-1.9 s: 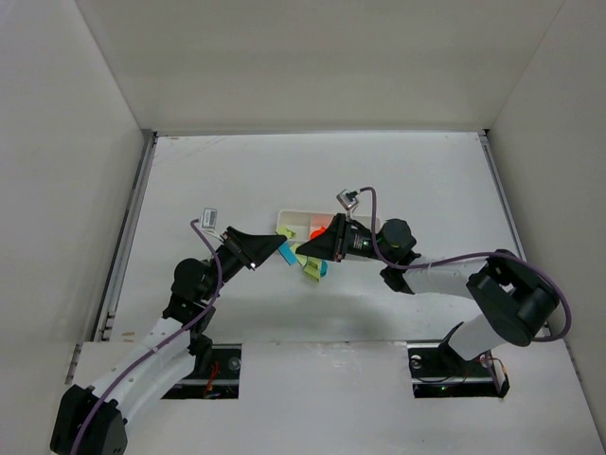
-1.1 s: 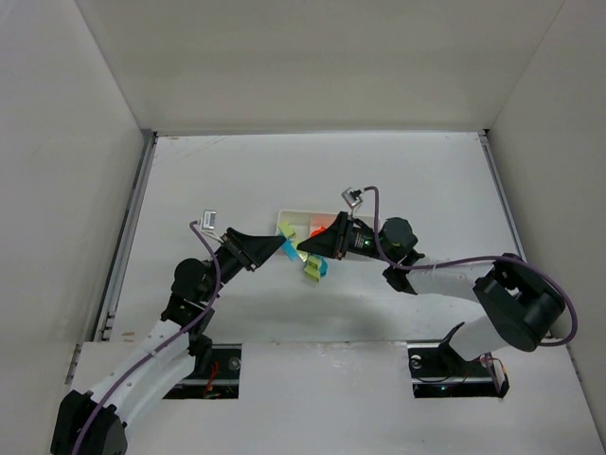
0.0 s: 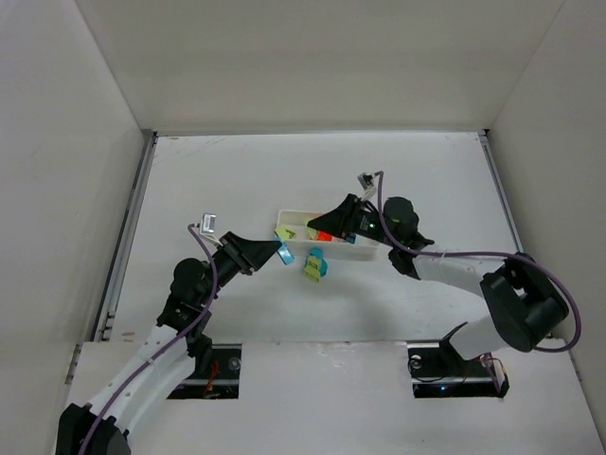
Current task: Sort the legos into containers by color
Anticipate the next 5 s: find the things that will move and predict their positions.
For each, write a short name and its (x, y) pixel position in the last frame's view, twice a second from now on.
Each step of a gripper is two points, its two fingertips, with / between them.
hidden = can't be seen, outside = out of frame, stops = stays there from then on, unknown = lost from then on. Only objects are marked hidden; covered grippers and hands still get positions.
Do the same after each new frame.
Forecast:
long teal lego brick: (283, 250) (280, 249) (279, 251) (284, 254) (290, 258) (292, 254) (290, 252) (283, 252) (278, 249) (277, 245) (316, 235)
lime green square lego brick: (312, 229) (295, 230) (299, 231) hidden hidden (301, 228) (301, 228) (301, 228) (301, 228) (301, 228) hidden
small lime green lego brick: (282, 233) (278, 230) (276, 233) (281, 236) (288, 240) (288, 236) (291, 230) (302, 215) (293, 221) (292, 230) hidden
robot's left gripper: (275, 243)/(279, 242) (270, 240)/(275, 238) (269, 243)/(274, 242) (273, 245)/(278, 244) (281, 248)/(285, 247) (283, 246)/(286, 244) (284, 246)/(285, 244) (274, 245)/(275, 243) (269, 243)/(271, 240) (266, 239)/(269, 237) (298, 224)/(304, 223)
robot's right gripper: (309, 223)/(312, 224) (290, 222)/(298, 222) (290, 221)/(304, 221) (302, 218)/(317, 220) (288, 229)/(293, 230) (285, 237)/(289, 237) (285, 234)/(286, 234) (298, 217)/(300, 219) (289, 215)/(296, 216) (287, 221)/(301, 222) (358, 203)/(363, 205)

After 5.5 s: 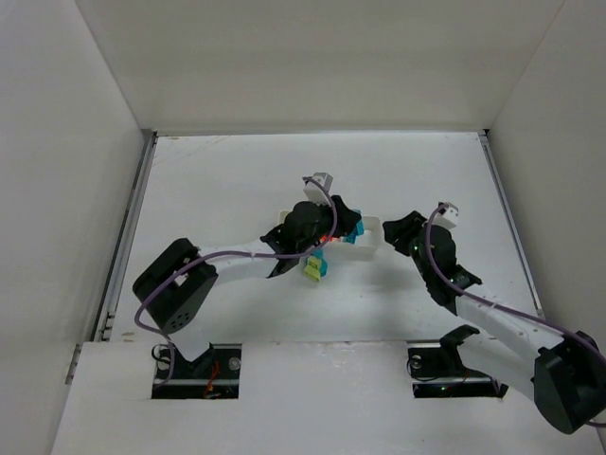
long teal lego brick: (356, 225) (365, 228) (368, 234) (367, 236) (367, 236) (367, 236) (367, 236) hidden hidden hidden hidden
robot's left gripper: (350, 214)/(359, 215) (359, 218)/(369, 219) (353, 218)/(375, 224) (304, 226)/(326, 228) (299, 266)/(326, 272) (304, 254)/(327, 259) (306, 256)/(322, 260) (301, 256)/(313, 261) (299, 257)/(310, 262) (302, 261)/(313, 267) (302, 260)/(313, 267)
robot's right gripper: (385, 222)/(396, 228) (392, 219)/(402, 226) (393, 220)/(402, 225) (362, 231)/(371, 233) (361, 231)/(373, 233) (361, 231)/(373, 234) (360, 231)/(373, 234) (345, 235)/(364, 237) (324, 243)/(339, 245) (315, 252)/(325, 255) (316, 253)/(321, 255)

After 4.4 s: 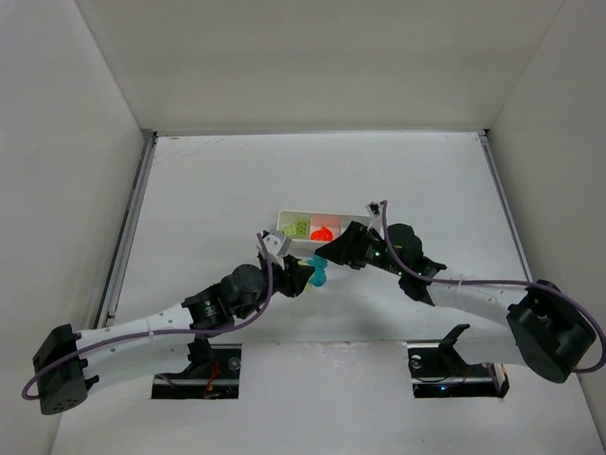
small teal lego brick: (318, 262) (318, 263) (318, 263) (318, 262) (320, 261) (322, 257) (323, 256) (353, 229) (360, 238) stops
rounded teal lego brick: (318, 278) (318, 278) (318, 278) (318, 277) (321, 276) (312, 294) (307, 293) (306, 291) stops
lime green lego brick: (307, 284) (307, 283) (306, 283) (307, 283) (309, 282) (306, 306) (302, 304) stops
lime green lego brick: (303, 268) (303, 268) (303, 268) (303, 268) (305, 268) (296, 302) (290, 300) stops
robot's left gripper: (302, 261)/(313, 267) (302, 261)/(313, 267) (302, 260)/(312, 266) (302, 260)/(312, 266) (304, 260)/(315, 267) (299, 254)/(322, 269) (290, 248)/(314, 260) (275, 247)/(301, 253) (259, 244)/(284, 245) (254, 247)/(277, 245) (254, 255)/(276, 252)
robot's right gripper: (315, 251)/(326, 254) (316, 253)/(321, 255) (312, 253)/(320, 256) (313, 255)/(318, 257) (314, 252)/(319, 254) (314, 249)/(318, 251) (316, 248)/(319, 249) (351, 220)/(359, 223) (356, 217)/(377, 222) (302, 285)/(323, 275) (300, 298)/(315, 289)

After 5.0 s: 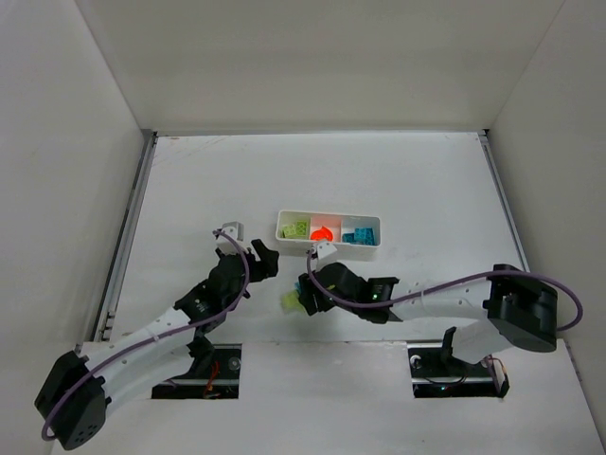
rounded teal lego brick: (304, 289) (304, 284) (311, 265) (313, 255) (314, 250) (312, 249) (310, 250) (321, 236) (352, 222) (349, 228) (347, 230)
lime green lego brick: (300, 303) (299, 298) (304, 279) (305, 269) (307, 265) (303, 264) (300, 263) (299, 272) stops
lime green lego brick: (290, 300) (289, 294) (297, 273) (299, 262) (300, 257) (296, 256) (294, 256) (290, 274) stops
robot's left gripper: (254, 255)/(276, 252) (254, 256)/(275, 253) (274, 258)/(293, 257) (284, 258)/(298, 257) (284, 258)/(298, 256) (289, 257)/(299, 255) (289, 256)/(297, 254) (291, 255)/(295, 254) (288, 256)/(292, 255) (281, 261)/(286, 260) (274, 272)/(289, 271)
robot's right gripper: (300, 298)/(316, 289) (304, 287)/(313, 282) (311, 266)/(320, 262) (310, 263)/(319, 260) (312, 258)/(321, 256) (309, 257)/(318, 255) (308, 258)/(317, 256) (319, 242)/(327, 241) (352, 228)/(361, 230) (350, 229)/(364, 232) (344, 227)/(360, 229)

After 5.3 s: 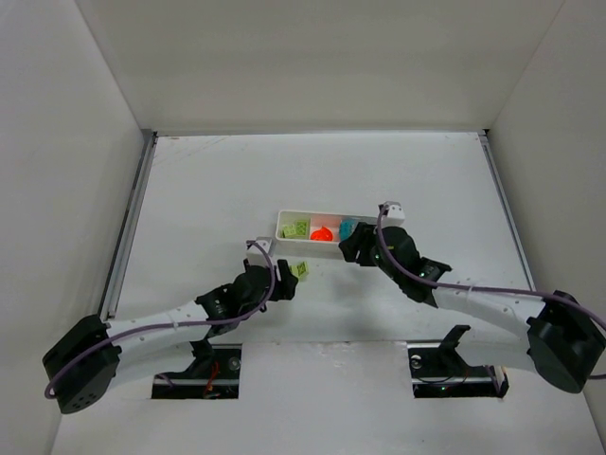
lime green lego brick: (302, 270) (303, 268) (303, 267) (304, 266) (305, 259) (306, 257) (306, 258) (305, 238) (303, 225) stops
lime green lego brick: (292, 274) (294, 267) (294, 266) (294, 265) (296, 259) (297, 257) (294, 255) (278, 246) (271, 242) (270, 242) (285, 230)
robot's left gripper: (276, 276)/(296, 278) (282, 277)/(297, 276) (278, 269)/(296, 265) (285, 268)/(297, 265) (287, 259)/(296, 257) (288, 262)/(298, 260) (288, 261)/(298, 260) (269, 246)/(278, 244) (266, 248)/(275, 246) (265, 246)/(274, 243) (274, 237)/(284, 236)
robot's right gripper: (340, 244)/(356, 245) (330, 257)/(346, 257) (329, 258)/(345, 258) (328, 257)/(344, 257) (318, 265)/(337, 263) (304, 258)/(322, 255) (306, 259)/(310, 258) (313, 245)/(317, 245) (302, 223)/(306, 223) (301, 220)/(311, 219) (311, 218)/(322, 217)

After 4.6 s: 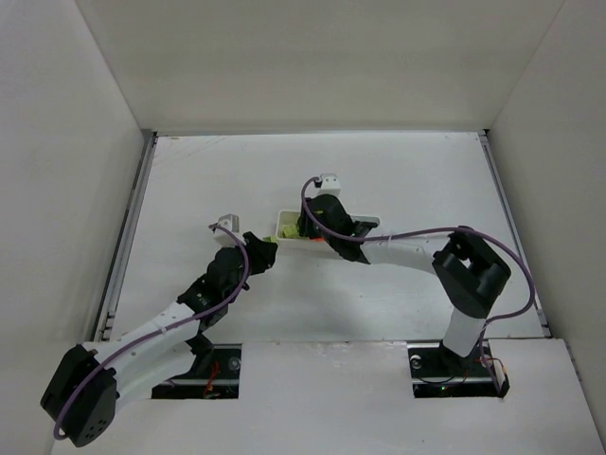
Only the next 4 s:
lime green lego brick: (270, 242) (290, 226) hidden hidden (288, 226) stops
robot's left gripper: (265, 246)/(274, 244) (282, 228)/(292, 227) (292, 218)/(302, 217) (283, 216)/(306, 216) (248, 207)/(284, 201) (207, 254)/(237, 234) (203, 265)/(233, 245) (208, 270)/(239, 251) (209, 269)/(238, 249)
robot's right gripper: (299, 221)/(310, 220) (322, 216)/(332, 215) (344, 223)/(354, 223) (344, 221)/(354, 221) (362, 216)/(365, 217) (405, 211)/(423, 223) (413, 217)/(432, 232) (413, 222)/(433, 236) (408, 229)/(428, 242)

